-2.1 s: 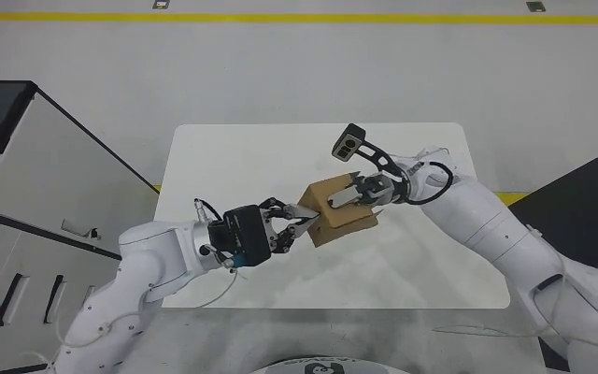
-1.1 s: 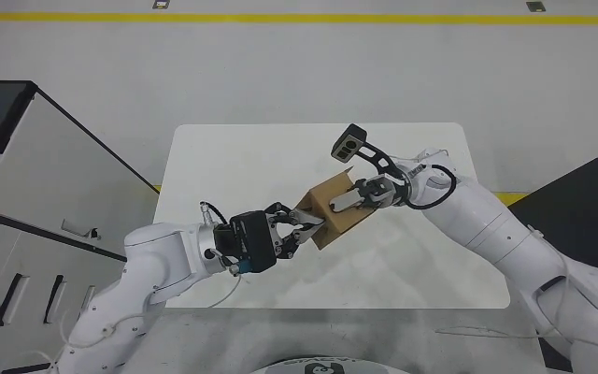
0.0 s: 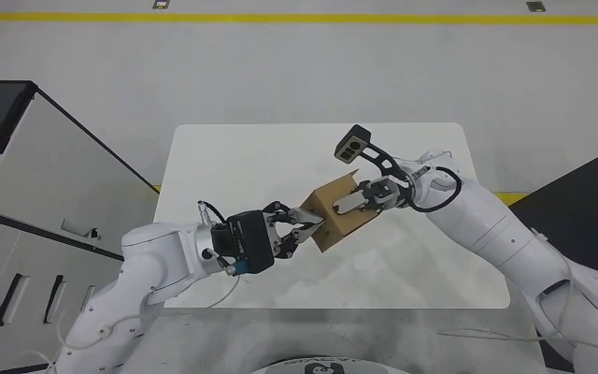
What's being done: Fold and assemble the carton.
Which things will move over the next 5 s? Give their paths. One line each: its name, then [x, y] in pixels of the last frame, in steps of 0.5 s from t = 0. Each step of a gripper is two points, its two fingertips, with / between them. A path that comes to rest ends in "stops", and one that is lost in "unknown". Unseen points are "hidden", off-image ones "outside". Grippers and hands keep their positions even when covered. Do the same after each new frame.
brown cardboard carton: [340, 212] [339, 215] [341, 214] [343, 212] [345, 209] [344, 199] [345, 197] [340, 196] [336, 195] [333, 198] [332, 198]
robot's left gripper: [327, 221]/[327, 222] [332, 227]/[332, 228] [332, 225]/[333, 226] [321, 215]/[321, 216] [308, 183]/[322, 229] [289, 166]/[315, 250] [293, 170]/[319, 250] [293, 168]/[322, 246] [301, 166]/[329, 245] [300, 165]/[330, 244] [307, 171]/[332, 242]
robot's right gripper: [333, 214]/[332, 214] [332, 219]/[331, 219] [332, 218]/[332, 219] [341, 211]/[341, 211] [346, 206]/[345, 207] [336, 201]/[336, 202] [333, 203]/[333, 203] [329, 200]/[329, 200] [325, 200]/[325, 200] [321, 205]/[320, 205] [317, 206]/[317, 206]

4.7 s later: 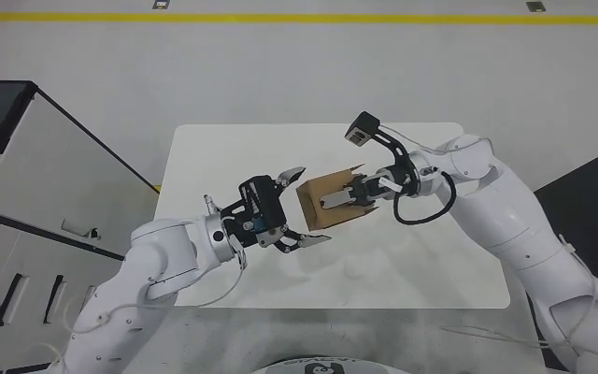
robot's left gripper: [303, 167]/[331, 246] [308, 173]/[331, 237] [312, 178]/[330, 228] [311, 177]/[329, 226] [306, 173]/[324, 222] [309, 178]/[326, 230] [299, 178]/[315, 232] [295, 181]/[308, 237] stops
robot's right gripper: [320, 206]/[320, 206] [316, 204]/[316, 204] [316, 202]/[316, 202] [322, 198]/[316, 200] [349, 183]/[342, 186] [361, 178]/[361, 178] [376, 168]/[376, 168] [374, 164]/[374, 164] [363, 160]/[362, 160] [349, 167]/[349, 167] [339, 180]/[339, 180]

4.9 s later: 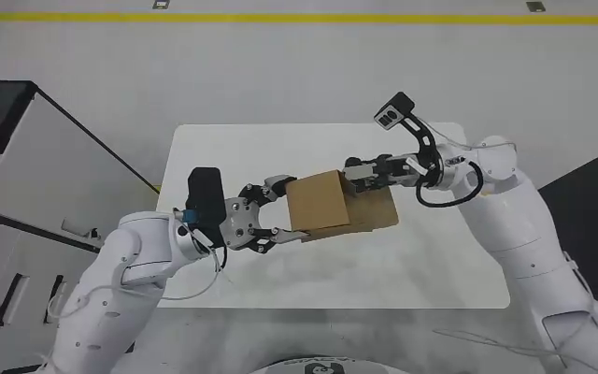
brown cardboard carton: [331, 205] [331, 206] [331, 207] [328, 206] [322, 198] [318, 190] [321, 194] [323, 196] stops
robot's left gripper: [298, 182]/[310, 238] [298, 182]/[311, 239] [299, 184]/[311, 241] [298, 184]/[310, 242] [288, 176]/[303, 233] [281, 165]/[299, 222] [289, 173]/[306, 231] [288, 173]/[305, 232] [292, 177]/[308, 236] stops
robot's right gripper: [340, 178]/[340, 178] [338, 190]/[338, 190] [336, 189]/[336, 189] [335, 191]/[335, 191] [359, 189]/[359, 189] [362, 205]/[361, 205] [348, 197]/[347, 197] [345, 189]/[345, 189] [336, 196]/[336, 196] [331, 205]/[330, 205] [332, 208]/[332, 208]

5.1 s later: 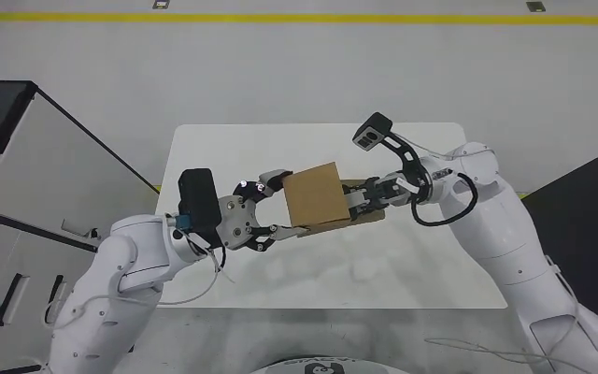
brown cardboard carton: [324, 199] [323, 199] [320, 196] [320, 195] [309, 191] [303, 186] [303, 182] [304, 182] [307, 182] [311, 184] [313, 185]
robot's left gripper: [293, 175]/[310, 233] [292, 175]/[309, 233] [288, 173]/[305, 231] [286, 172]/[302, 231] [266, 164]/[282, 222] [258, 160]/[272, 220] [257, 159]/[266, 222] [255, 158]/[266, 220] [256, 157]/[267, 217] [263, 161]/[276, 221] [266, 165]/[281, 223]
robot's right gripper: [331, 209]/[330, 209] [330, 207]/[330, 207] [345, 193]/[344, 193] [392, 173]/[378, 177] [482, 152]/[396, 177] [465, 151]/[384, 185] [413, 153]/[357, 184] [381, 169]/[344, 190] [390, 171]/[349, 190] [392, 171]/[352, 189] [396, 168]/[353, 188]

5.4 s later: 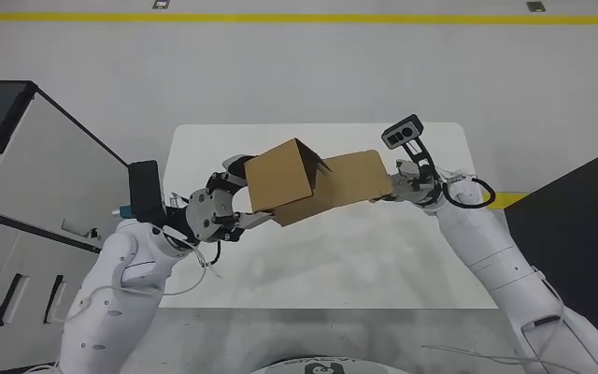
brown cardboard carton: [306, 181] [306, 181] [309, 182] [311, 183] [312, 186] [314, 185] [315, 186] [315, 188] [316, 189] [317, 193] [319, 197]
robot's left gripper: [259, 160]/[275, 218] [259, 159]/[273, 219] [261, 159]/[275, 219] [264, 160]/[277, 219] [267, 162]/[280, 221] [268, 163]/[281, 221] [260, 158]/[272, 217] [262, 161]/[275, 220] [268, 165]/[282, 225] [275, 173]/[293, 231] [281, 180]/[298, 235]
robot's right gripper: [398, 167]/[356, 186] [397, 165]/[357, 185] [390, 166]/[353, 185] [386, 169]/[351, 187] [377, 175]/[357, 185] [391, 170]/[358, 185] [402, 168]/[365, 185] [389, 173]/[356, 189] [383, 175]/[354, 190] [376, 180]/[353, 192] [365, 189]/[349, 199]

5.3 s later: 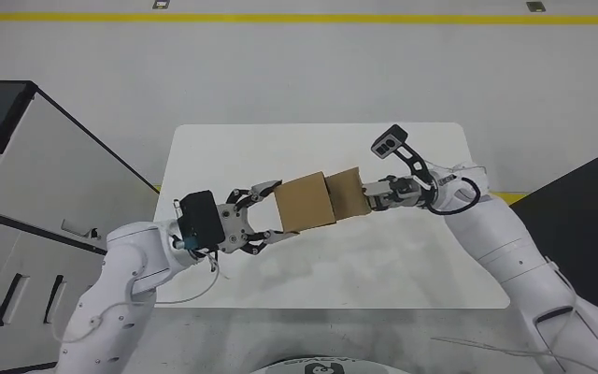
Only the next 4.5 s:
brown cardboard carton: [320, 199] [317, 203] [315, 206] [312, 208] stops
robot's right gripper: [361, 194]/[348, 202] [352, 199]/[343, 205] [343, 204]/[336, 210] [339, 206]/[332, 211] [338, 204]/[331, 210] [337, 202]/[331, 208] stops

